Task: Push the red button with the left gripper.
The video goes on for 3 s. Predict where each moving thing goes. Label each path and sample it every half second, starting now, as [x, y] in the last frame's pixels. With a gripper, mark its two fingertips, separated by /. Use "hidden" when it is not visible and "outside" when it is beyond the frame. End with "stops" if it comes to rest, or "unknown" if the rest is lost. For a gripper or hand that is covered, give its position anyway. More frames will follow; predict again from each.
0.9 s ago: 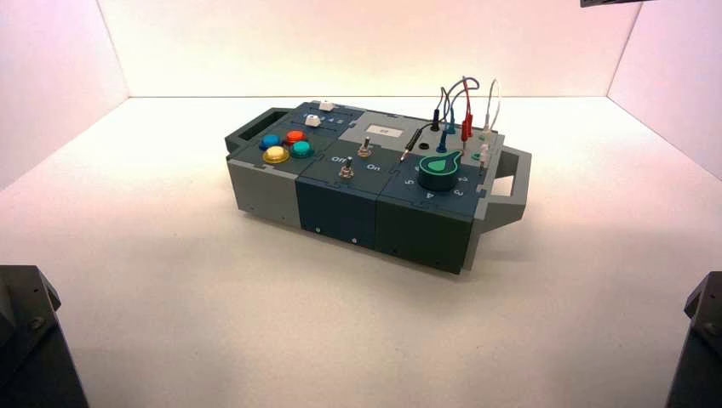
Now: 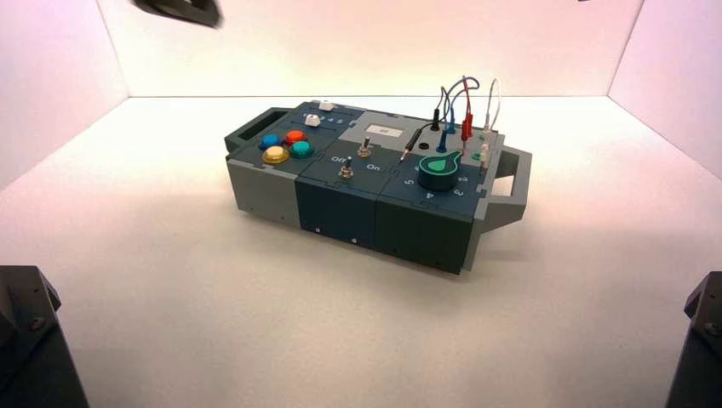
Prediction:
robot's left gripper: [211, 19]/[211, 19] [273, 81]/[274, 81] [295, 112]/[296, 112] [300, 124]/[300, 124] [300, 131]/[301, 131] [302, 131]/[302, 131] [299, 100]/[299, 100]

